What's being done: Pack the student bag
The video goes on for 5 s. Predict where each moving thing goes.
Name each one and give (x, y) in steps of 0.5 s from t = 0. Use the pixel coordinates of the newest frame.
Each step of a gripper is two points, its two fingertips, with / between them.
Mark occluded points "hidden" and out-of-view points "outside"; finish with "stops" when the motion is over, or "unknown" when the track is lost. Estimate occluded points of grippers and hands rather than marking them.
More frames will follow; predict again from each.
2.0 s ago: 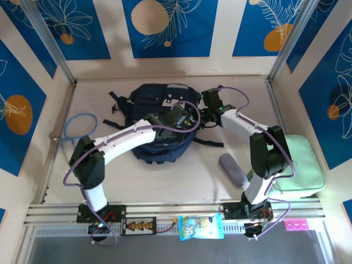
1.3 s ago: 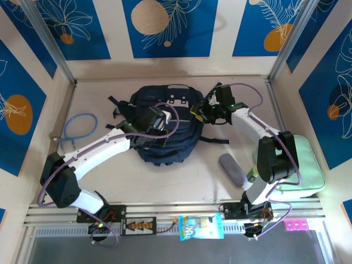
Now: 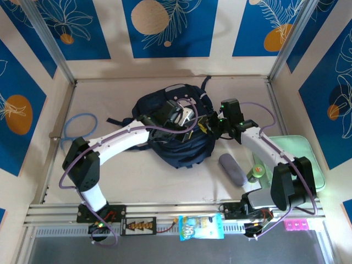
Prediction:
navy blue backpack: (174, 124) (174, 124) (175, 124) (172, 122) (168, 119) stops
gray oblong case: (233, 170) (233, 170) (233, 170) (233, 170) (233, 170) (233, 170) (229, 172) (226, 172) (225, 170) (225, 169) (224, 166)
left gripper: (193, 129)/(191, 127) (175, 138)/(173, 137) (158, 137)/(157, 135) (152, 131)/(149, 126) (146, 127)/(142, 118) (144, 124)/(140, 114) (145, 126)/(142, 116) (146, 127)/(143, 117) (147, 127)/(143, 117) (147, 128)/(145, 118) (158, 129)/(154, 120)
right gripper: (198, 123)/(200, 120) (199, 123)/(201, 120) (199, 122)/(201, 120) (197, 124)/(199, 119) (194, 127)/(197, 118) (240, 168)/(222, 156) (236, 175)/(217, 162) (232, 180)/(210, 166) (231, 177)/(210, 164) (229, 176)/(213, 164) (227, 172)/(213, 161)

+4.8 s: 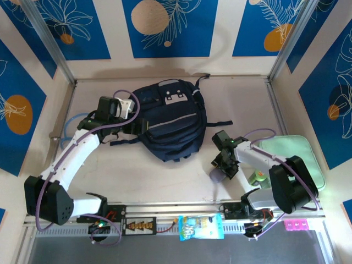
gray oblong case: (225, 169) (222, 161) (227, 154) (225, 153) (224, 152) (221, 146) (211, 128) (196, 122) (189, 119) (186, 118) (180, 115)
left gripper: (148, 128)/(145, 119) (173, 129)/(167, 122) (177, 133)/(169, 126) (177, 133)/(171, 127) (176, 126)/(173, 125) (178, 117)/(176, 115) (183, 108)/(180, 106) (183, 105)/(181, 104) stops
right gripper: (228, 175)/(215, 164) (225, 167)/(212, 156) (227, 161)/(215, 150) (227, 161)/(215, 149) (225, 159)/(213, 148) (223, 154)/(211, 143) (214, 137)/(202, 124) (202, 131)/(189, 116) (196, 126)/(184, 113) (193, 120)/(189, 116) (188, 117)/(185, 113)

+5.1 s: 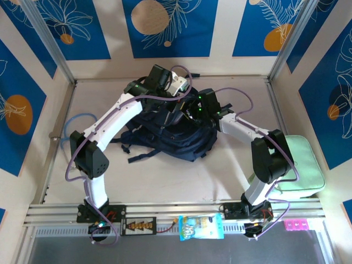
navy blue backpack: (171, 120) (172, 120) (173, 120) (173, 120) (173, 120) (173, 119) (175, 117) (178, 114) stops
left gripper: (183, 104)/(181, 102) (181, 112)/(178, 107) (175, 124)/(169, 115) (158, 126)/(153, 118) (161, 124)/(158, 118) (163, 125)/(160, 119) (166, 124)/(163, 118) (174, 120)/(171, 116) stops
right gripper: (186, 117)/(184, 112) (197, 120)/(196, 114) (208, 122)/(211, 116) (192, 130)/(195, 124) (190, 129)/(193, 123) (191, 121)/(193, 116) (191, 115)/(192, 111) (188, 122)/(190, 114) (172, 133)/(170, 126) (170, 133)/(168, 128) (176, 135)/(175, 130)

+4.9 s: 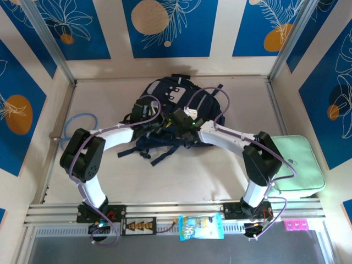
navy blue backpack: (179, 114) (179, 114) (179, 114) (178, 114) (173, 116) (169, 120) (167, 120) (167, 120) (167, 120) (166, 120) (157, 119)
left gripper: (174, 120)/(171, 116) (174, 120)/(172, 116) (173, 120)/(171, 116) (171, 120)/(168, 115) (161, 116)/(158, 111) (146, 118)/(143, 112) (147, 123)/(144, 118) (150, 125)/(146, 120) (152, 127)/(149, 122) (136, 122)/(133, 117) (135, 125)/(132, 121)
right gripper: (173, 134)/(172, 129) (188, 138)/(186, 134) (189, 139)/(188, 135) (194, 139)/(193, 135) (178, 141)/(177, 136) (156, 141)/(155, 138) (155, 139)/(155, 136) (167, 138)/(166, 135) (179, 137)/(178, 134) (172, 134)/(172, 130) (149, 134)/(149, 130)

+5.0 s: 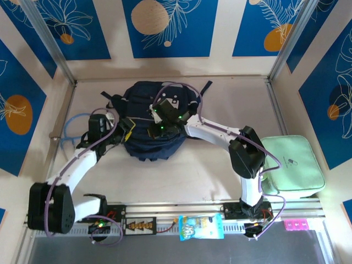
left gripper: (135, 125)/(132, 121) (137, 127)/(134, 122) (139, 128)/(136, 123) (140, 129)/(137, 124) (141, 130)/(138, 126) (142, 131)/(140, 126) (144, 130)/(142, 126) (145, 127)/(143, 120) (127, 126)/(109, 116) (117, 130)/(91, 123) (121, 129)/(95, 129)
right gripper: (149, 134)/(149, 130) (158, 135)/(158, 132) (167, 136)/(167, 133) (174, 133)/(173, 130) (178, 127)/(177, 124) (182, 129)/(181, 126) (186, 129)/(184, 126) (193, 122)/(191, 115) (215, 116)/(232, 108) (225, 124)/(249, 117) (217, 125)/(243, 121)

